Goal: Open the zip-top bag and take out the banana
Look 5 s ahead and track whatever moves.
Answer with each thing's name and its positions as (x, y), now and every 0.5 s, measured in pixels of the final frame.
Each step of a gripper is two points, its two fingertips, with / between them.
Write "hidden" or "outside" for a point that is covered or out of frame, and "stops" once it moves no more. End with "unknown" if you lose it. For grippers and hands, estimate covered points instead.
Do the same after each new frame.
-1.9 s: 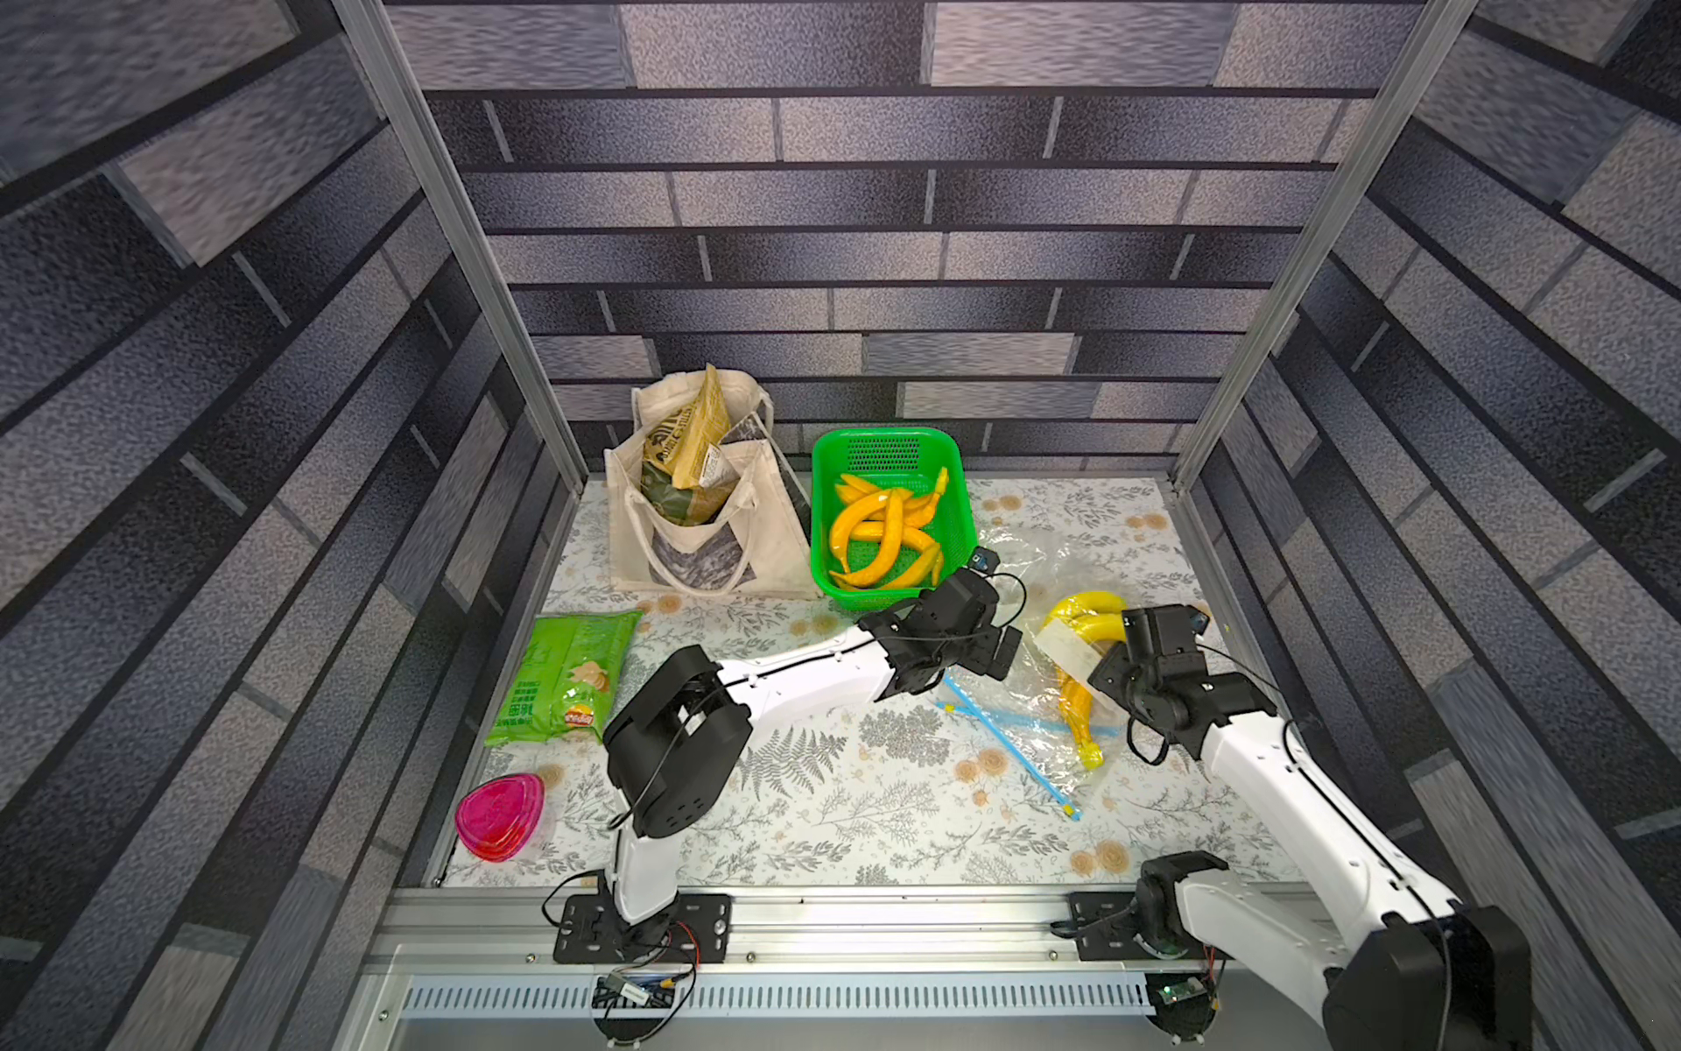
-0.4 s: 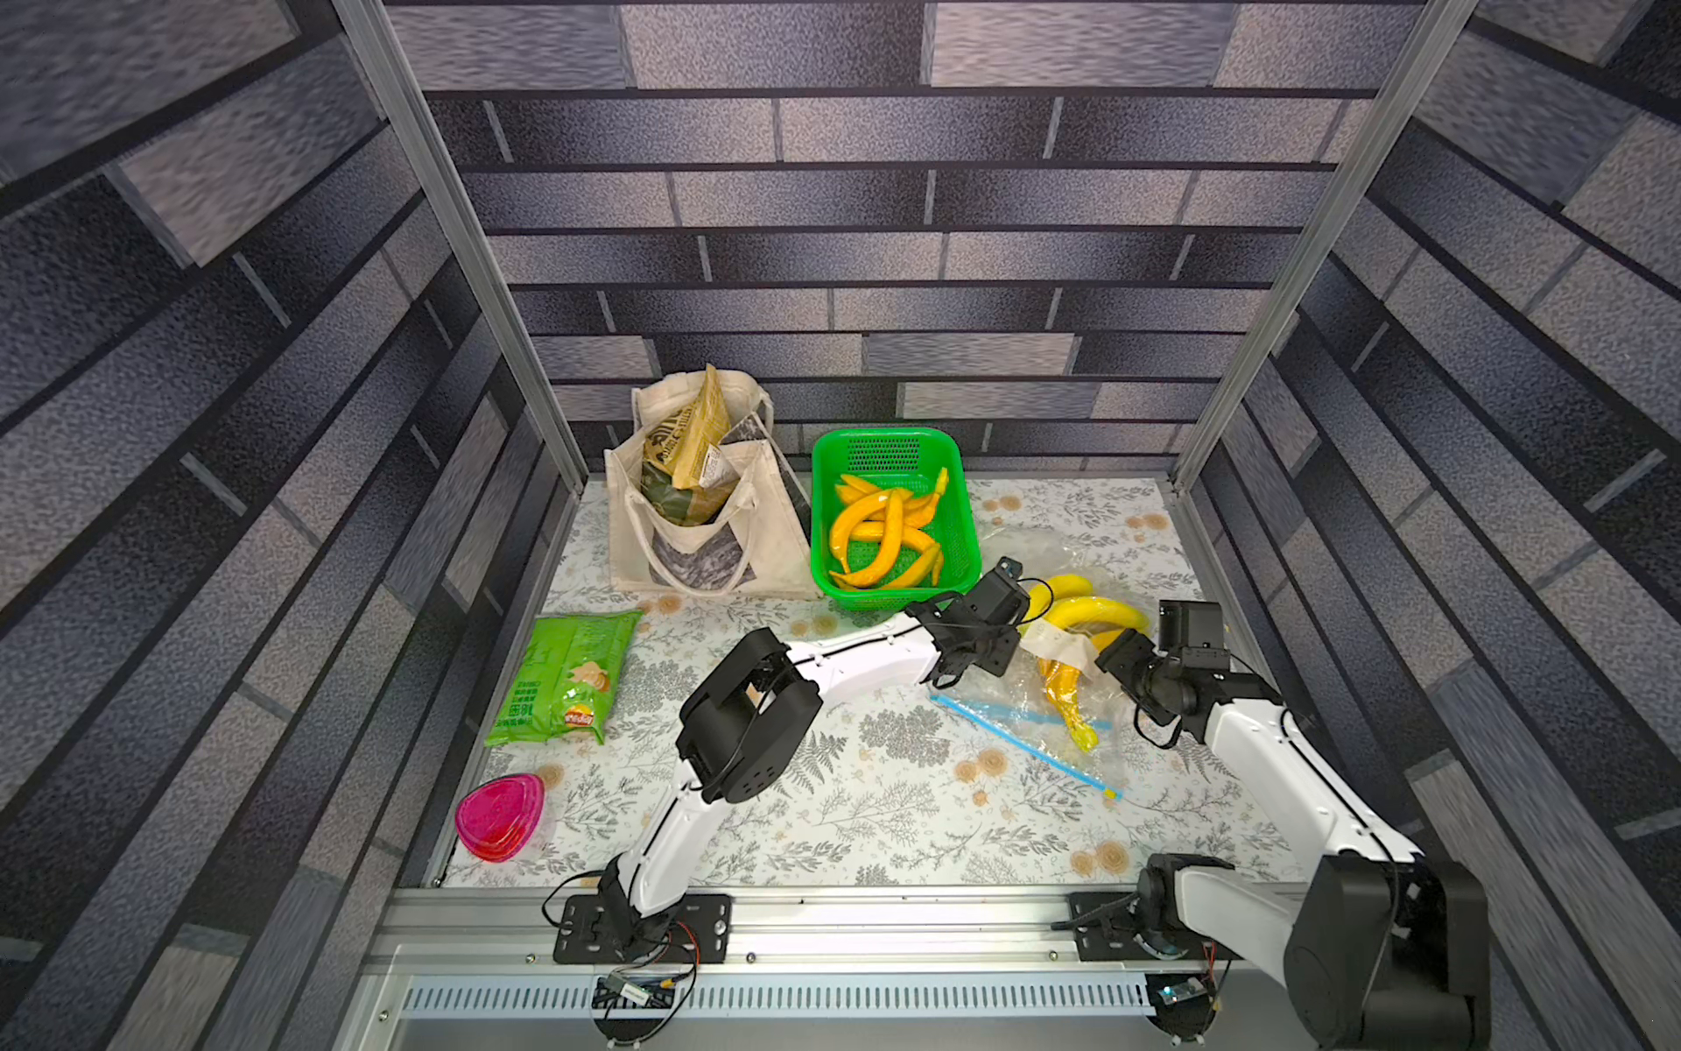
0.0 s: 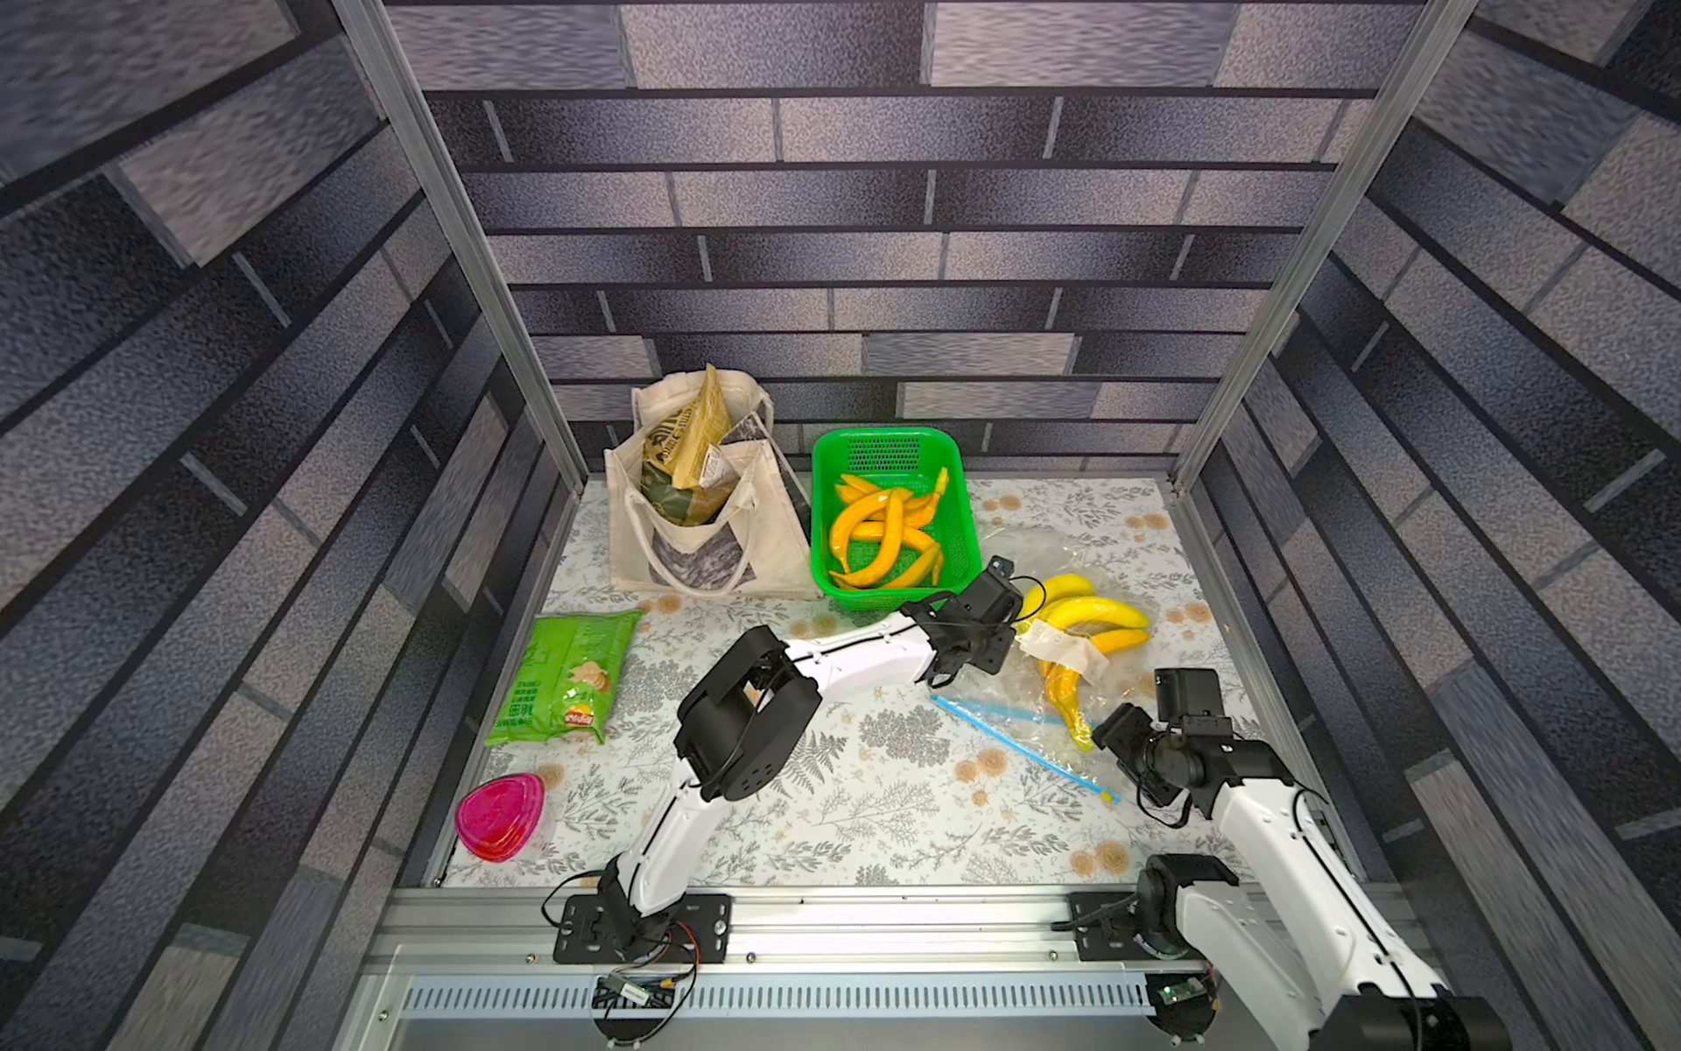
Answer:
clear zip-top bag: (1056, 665) (1056, 660) (1056, 657) (1056, 655) (1051, 644) (1038, 632) stops
left gripper: (1006, 657)/(993, 673) (1012, 701)/(997, 721) (1013, 731)/(997, 753) (1000, 716)/(984, 737) (1002, 727)/(985, 750) (1027, 747)/(1012, 772) (1036, 737)/(1021, 762) (1026, 729)/(1012, 751) (1020, 738)/(1007, 759) stops
right gripper: (1103, 720)/(1093, 738) (1083, 717)/(1073, 735) (1071, 716)/(1061, 734) (1067, 728)/(1058, 746) (1064, 719)/(1056, 737) (1062, 694)/(1053, 712) (1062, 685)/(1052, 703) (1069, 687)/(1058, 704) (1065, 707)/(1058, 723) stops

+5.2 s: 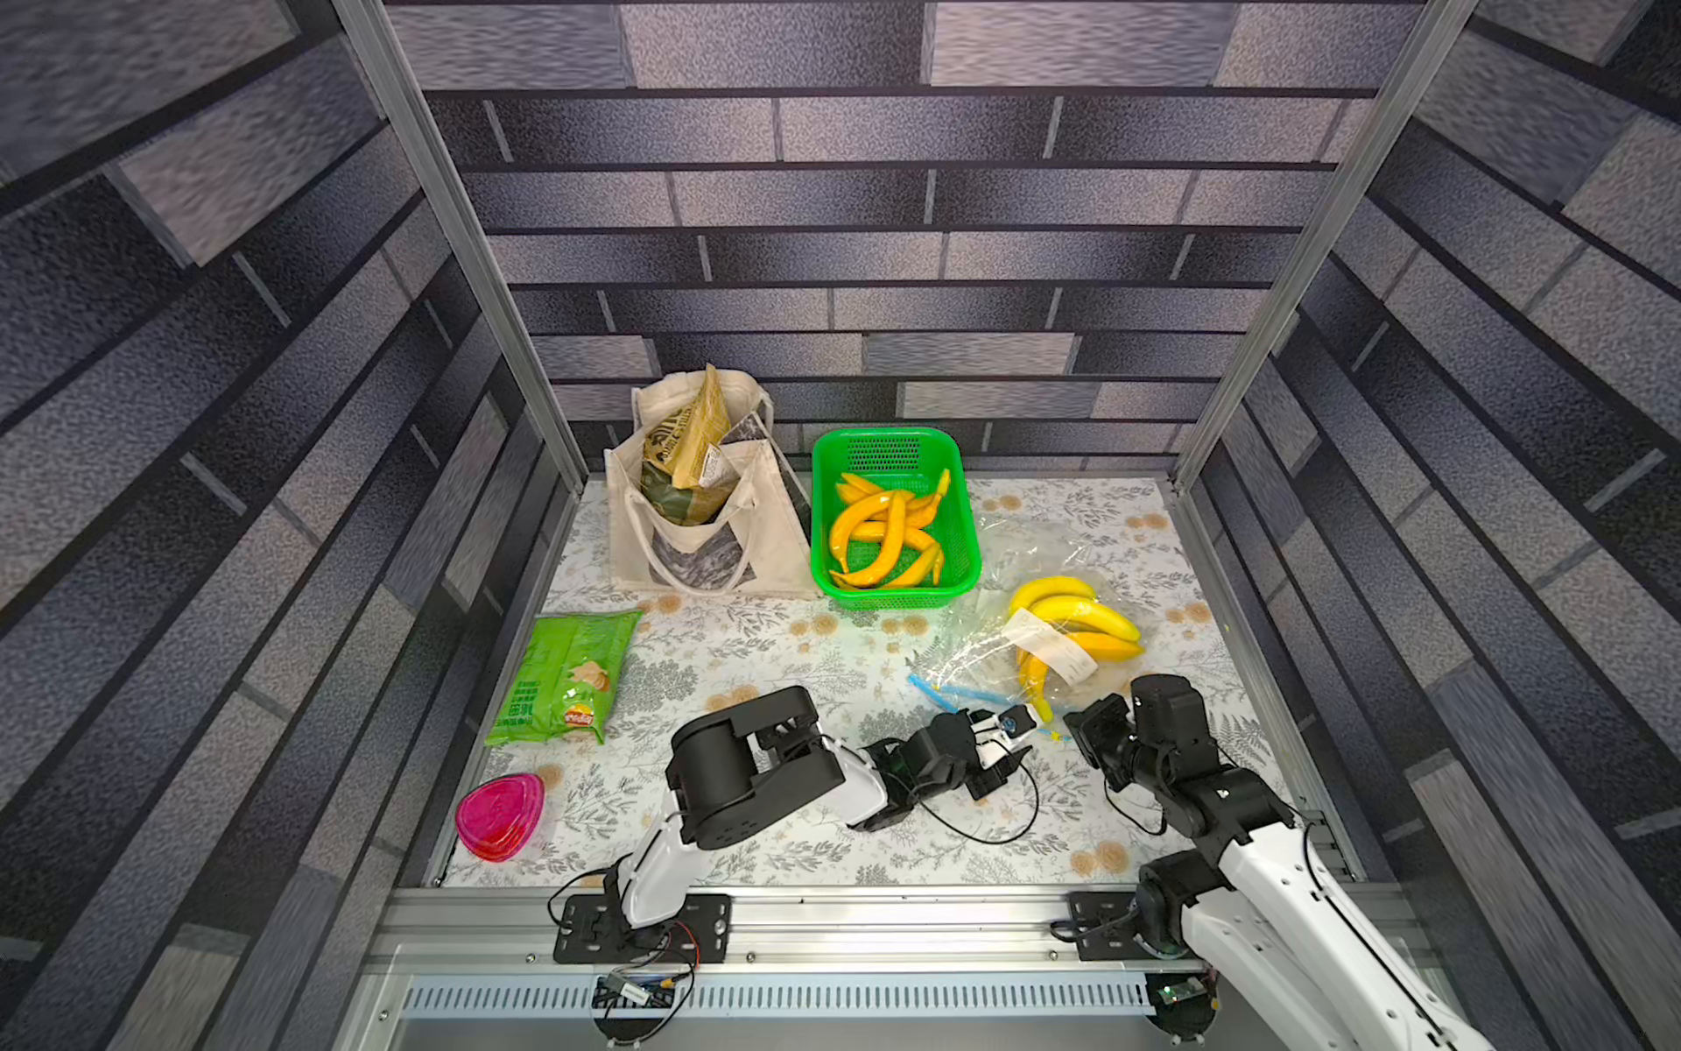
left gripper: (1030, 746)/(1014, 770) (1048, 733)/(1051, 754) (1066, 715)/(1069, 738) (1054, 727)/(1057, 748) (1051, 730)/(1051, 751) (1046, 733)/(1046, 754) (1039, 735)/(1039, 756) (1032, 737)/(1032, 759) stops

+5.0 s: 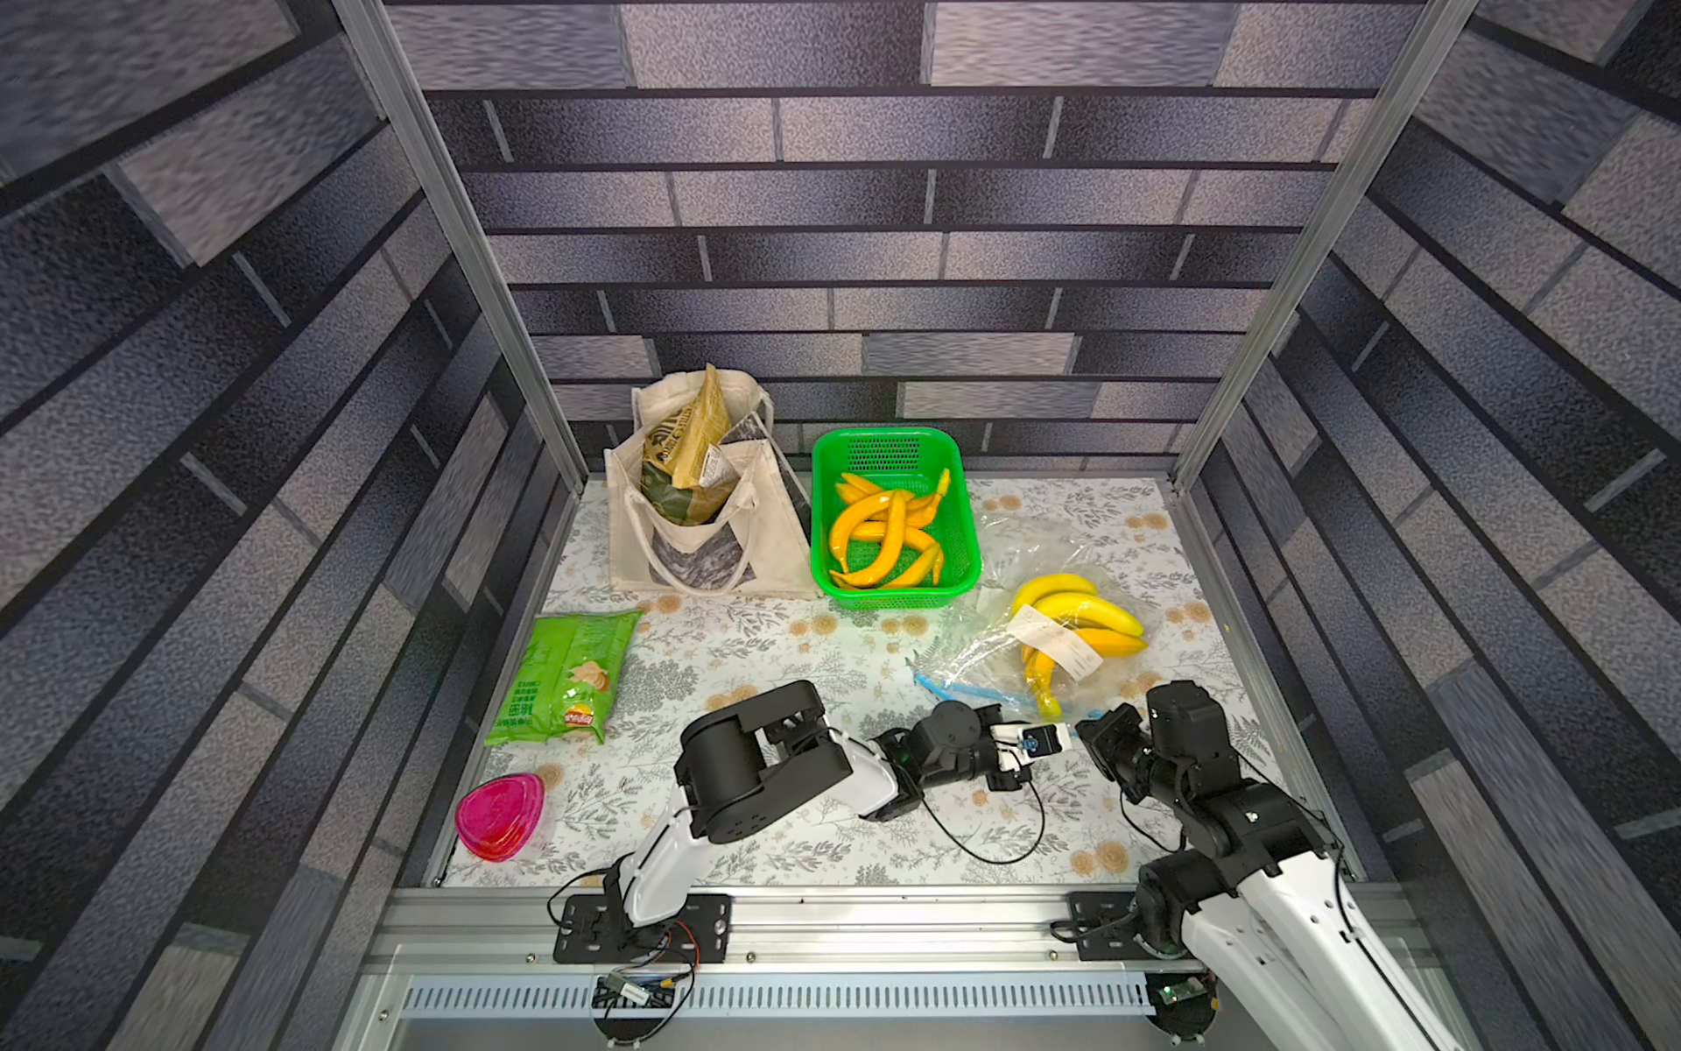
left gripper: (1030, 746)/(1030, 770) (1002, 748)/(1001, 772) (972, 746)/(970, 767) (960, 741)/(958, 762) (972, 723)/(972, 742) (1006, 714)/(1006, 732) (1019, 723)/(1019, 741) (1026, 730)/(1026, 748) (1034, 734)/(1034, 752) stops
right gripper: (1082, 720)/(1074, 733) (1107, 727)/(1099, 742) (1117, 736)/(1109, 749) (1119, 736)/(1111, 749) (1121, 738)/(1113, 751) (1119, 747)/(1112, 760) stops

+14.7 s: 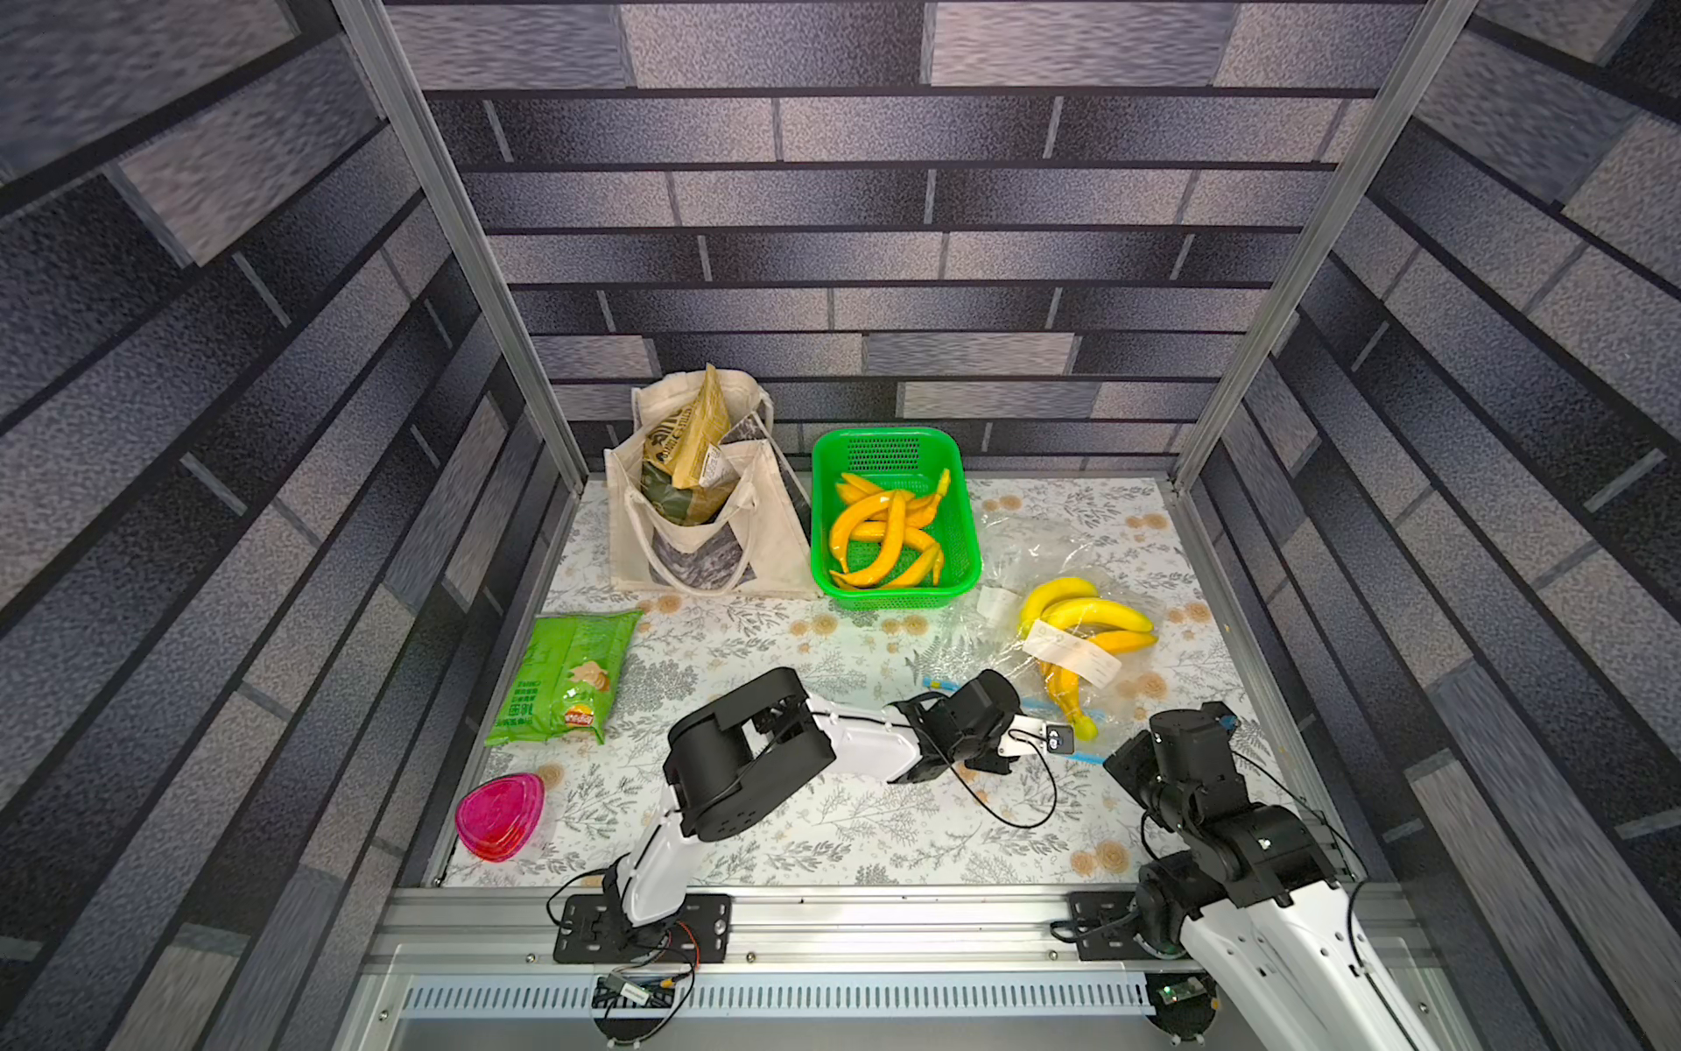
left gripper: (1022, 744)/(1014, 765) (1039, 721)/(1031, 742) (1056, 699)/(1048, 720) (1048, 701)/(1040, 722) (1039, 704)/(1031, 725) (1035, 702)/(1027, 725) (1026, 702)/(1044, 727) (1030, 693)/(1052, 714) (1041, 687)/(1059, 707) (1055, 694)/(1057, 720) (1068, 700)/(1053, 733)
right gripper: (1108, 754)/(1101, 767) (1091, 738)/(1083, 751) (1074, 723)/(1066, 736) (1065, 707)/(1057, 723) (1055, 692)/(1047, 709) (1070, 682)/(1062, 705) (1070, 678)/(1062, 702) (1066, 681)/(1058, 703) (1060, 680)/(1051, 699) (1075, 668)/(1065, 687) (1114, 655)/(1101, 677)

